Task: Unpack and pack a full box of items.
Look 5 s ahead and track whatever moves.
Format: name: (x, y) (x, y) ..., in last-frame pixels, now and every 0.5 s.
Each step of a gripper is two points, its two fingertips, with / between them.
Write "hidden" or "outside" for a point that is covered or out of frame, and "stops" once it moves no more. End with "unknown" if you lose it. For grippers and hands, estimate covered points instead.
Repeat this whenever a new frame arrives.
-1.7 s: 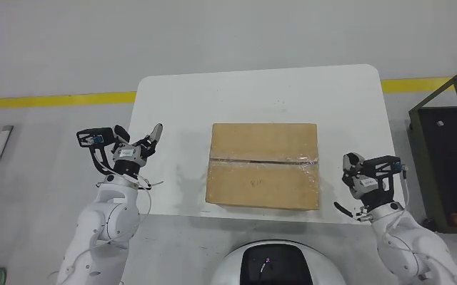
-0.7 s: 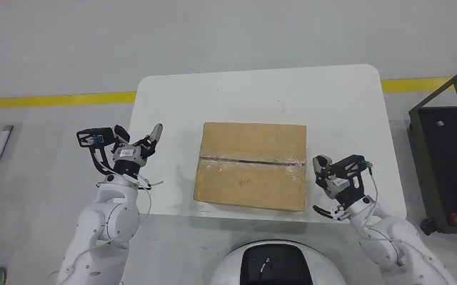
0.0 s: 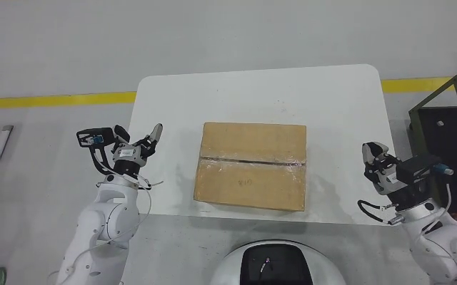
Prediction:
robot's left gripper: (119, 129)/(164, 126) (119, 129)/(164, 126) (119, 129)/(164, 126) (143, 125)/(192, 135) (167, 126)/(216, 145) (190, 120)/(242, 152) (272, 135)/(312, 188) (271, 135)/(311, 187) (284, 151)/(315, 202) (275, 144)/(298, 190) (282, 148)/(293, 174)

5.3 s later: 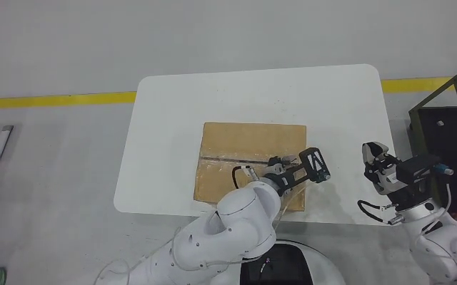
clear packing tape strip: (252, 162) (246, 160) (217, 156) (183, 151) (164, 151) (149, 152) (170, 155) (184, 154) (187, 153) (188, 152) (193, 152)
robot's left gripper: (287, 156)/(293, 169) (283, 156)/(283, 156) (206, 149)/(207, 149) (143, 145)/(143, 145) (119, 147)/(119, 147) (105, 151)/(107, 151) (70, 156)/(123, 155) (173, 136)/(222, 161) (245, 136)/(277, 176) (238, 130)/(258, 166) (254, 141)/(255, 142)

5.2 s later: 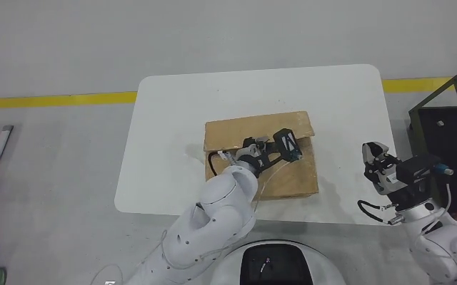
brown cardboard box: (260, 157) (270, 164) (273, 161) (273, 153) stops
robot's left gripper: (262, 140)/(262, 141) (274, 123)/(280, 139) (263, 74)/(276, 124) (263, 70)/(272, 118) (261, 71)/(271, 117) (266, 75)/(280, 121) (249, 99)/(276, 146) (225, 142)/(260, 189) (210, 151)/(250, 192) (212, 149)/(252, 190) (209, 145)/(252, 184)
robot's right gripper: (364, 143)/(364, 143) (364, 143)/(365, 143) (372, 142)/(373, 142) (378, 145)/(379, 145) (377, 146)/(377, 146) (375, 146)/(375, 146) (351, 157)/(351, 156) (325, 201)/(340, 166) (328, 200)/(347, 162) (335, 168)/(342, 151) (323, 158)/(326, 154)

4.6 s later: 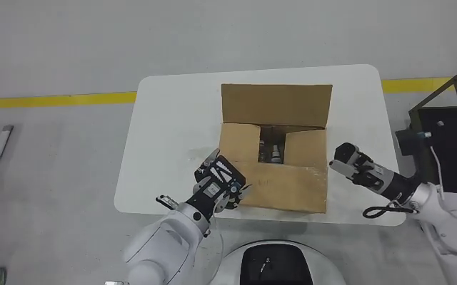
brown cardboard box: (273, 153) (273, 153) (272, 154) (271, 155) (272, 157) (269, 150) (267, 139) (266, 133) stops
clear plastic water bottle: (260, 165) (259, 165) (258, 165) (257, 165) (255, 166) (253, 162) (257, 156) (258, 153) (257, 152) (257, 153) hidden
small white spray bottle: (276, 163) (275, 164) (273, 164) (272, 165) (270, 168) (269, 162) (272, 154) (272, 149) stops
robot's left gripper: (212, 149)/(253, 189) (209, 144)/(252, 183) (208, 141)/(253, 180) (208, 140)/(251, 179) (209, 141)/(252, 180) (205, 136)/(251, 174) (202, 125)/(252, 164) (205, 111)/(257, 156) (215, 120)/(261, 164) (220, 123)/(262, 166) (220, 122)/(261, 163)
robot's right gripper: (331, 166)/(338, 150) (322, 157)/(325, 154) (317, 162)/(323, 157) (312, 178)/(319, 169) (306, 201)/(310, 189) (297, 191)/(297, 191) (318, 158)/(318, 157) (316, 162)/(316, 162) (317, 166)/(317, 166) (316, 172)/(316, 171) (315, 177)/(315, 177)

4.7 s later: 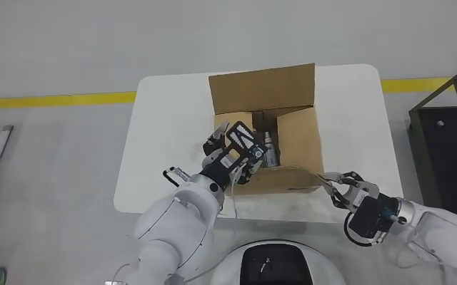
brown cardboard box: (266, 134) (267, 136) (267, 138) (267, 142) (267, 146) (267, 150) (267, 150) (267, 150) (267, 151) (268, 151) (273, 151)
robot's left gripper: (219, 122)/(262, 164) (223, 123)/(263, 165) (229, 131)/(266, 174) (236, 146)/(271, 191) (231, 150)/(267, 194) (240, 144)/(274, 191) (239, 144)/(274, 191) (249, 138)/(276, 183) (245, 130)/(269, 172) (233, 133)/(255, 168) (247, 147)/(247, 147)
robot's right gripper: (316, 173)/(316, 173) (315, 179)/(316, 178) (330, 190)/(370, 140) (337, 165)/(359, 138) (303, 190)/(303, 190) (302, 191)/(303, 191) (349, 148)/(350, 148) (322, 168)/(322, 168) (322, 175)/(322, 175) (324, 174)/(325, 174) (328, 164)/(329, 164)

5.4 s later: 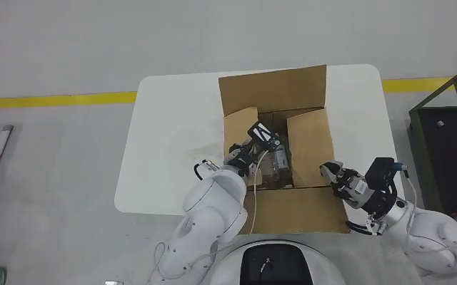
clear packing tape strip: (205, 152) hidden hidden hidden hidden (202, 157) (200, 157) stops
robot's left gripper: (251, 145)/(252, 146) (211, 126)/(244, 158) (178, 128)/(218, 161) (159, 134)/(201, 162) (162, 130)/(205, 158) (193, 100)/(240, 141) (281, 117)/(319, 171) (298, 125)/(333, 179) (294, 130)/(343, 172) (287, 131)/(334, 156) (276, 147)/(317, 156)
robot's right gripper: (320, 165)/(320, 165) (320, 165)/(320, 165) (321, 167)/(321, 167) (322, 168)/(322, 168) (330, 156)/(330, 156) (368, 145)/(368, 145) (340, 167)/(340, 167) (329, 176)/(329, 175) (345, 168)/(345, 168) (350, 170)/(350, 170) (345, 171)/(345, 171)

